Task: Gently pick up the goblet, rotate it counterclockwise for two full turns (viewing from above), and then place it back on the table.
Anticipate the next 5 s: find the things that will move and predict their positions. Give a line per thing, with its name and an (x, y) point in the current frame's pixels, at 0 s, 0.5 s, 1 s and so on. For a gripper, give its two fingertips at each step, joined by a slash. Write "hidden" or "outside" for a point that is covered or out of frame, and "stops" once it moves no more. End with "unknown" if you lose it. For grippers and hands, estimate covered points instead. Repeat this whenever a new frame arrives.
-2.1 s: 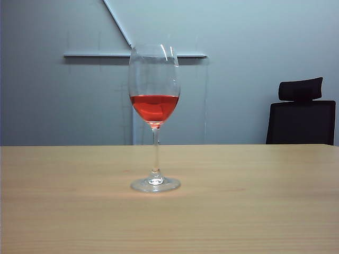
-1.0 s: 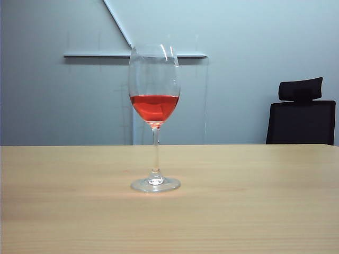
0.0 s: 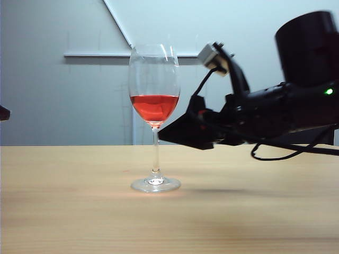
wine glass with red liquid: (155, 112) (154, 112) (153, 112) (151, 112) (152, 112) (152, 110) (161, 98) (171, 86) (161, 61) (152, 44) (180, 30)
robot's left gripper: (10, 116)/(10, 116) (10, 116)/(10, 116) (10, 116)/(10, 116) (10, 116)/(10, 116) (10, 116)/(10, 116) (10, 116)/(10, 116) (10, 116)/(10, 116) (9, 113)/(9, 113) (8, 100)/(8, 100) stops
robot's right gripper: (160, 134)/(187, 134) (130, 136)/(159, 135) (130, 139)/(153, 139) (134, 132)/(149, 133) (138, 132)/(145, 133) (141, 134)/(143, 134) (145, 115)/(147, 116) (158, 103)/(160, 105) (152, 86)/(154, 86) (139, 68)/(142, 68) (166, 49)/(169, 51)

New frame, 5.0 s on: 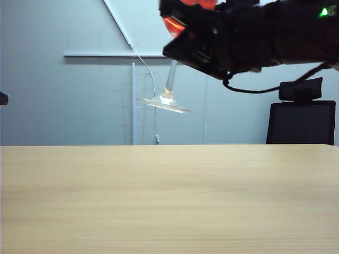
wine glass with red liquid: (182, 29) (206, 54) (188, 60) (174, 64) (164, 62) (157, 53) (174, 59) (172, 84) (161, 106) (159, 110) (158, 113)
robot's left gripper: (8, 101)/(8, 101) (8, 101)/(8, 101) (8, 101)/(8, 101) (8, 101)/(8, 101) (8, 101)/(8, 101) (8, 101)/(8, 101) (8, 101)/(8, 101) (8, 101)/(8, 101) (8, 101)/(8, 101) (7, 96)/(7, 96) (6, 93)/(6, 93)
robot's right gripper: (168, 51)/(171, 53) (189, 68)/(192, 70) (175, 86)/(178, 87) (165, 86)/(167, 87) (153, 88)/(155, 88) (152, 77)/(154, 77) (171, 78)/(174, 79) (161, 110)/(163, 110) (151, 130)/(154, 130) (151, 132)/(153, 132) (144, 131)/(159, 133)

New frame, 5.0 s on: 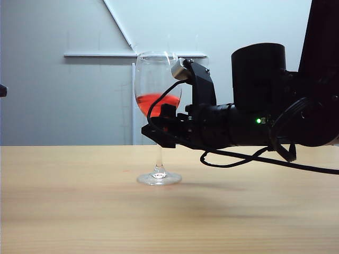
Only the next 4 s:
robot's left gripper: (6, 93)/(6, 93) (6, 93)/(6, 93) outside outside stops
robot's right gripper: (144, 131)/(159, 133) (154, 133)/(170, 135) (200, 99)/(211, 101) (243, 43)/(243, 43) (243, 42)/(244, 42) outside outside outside outside

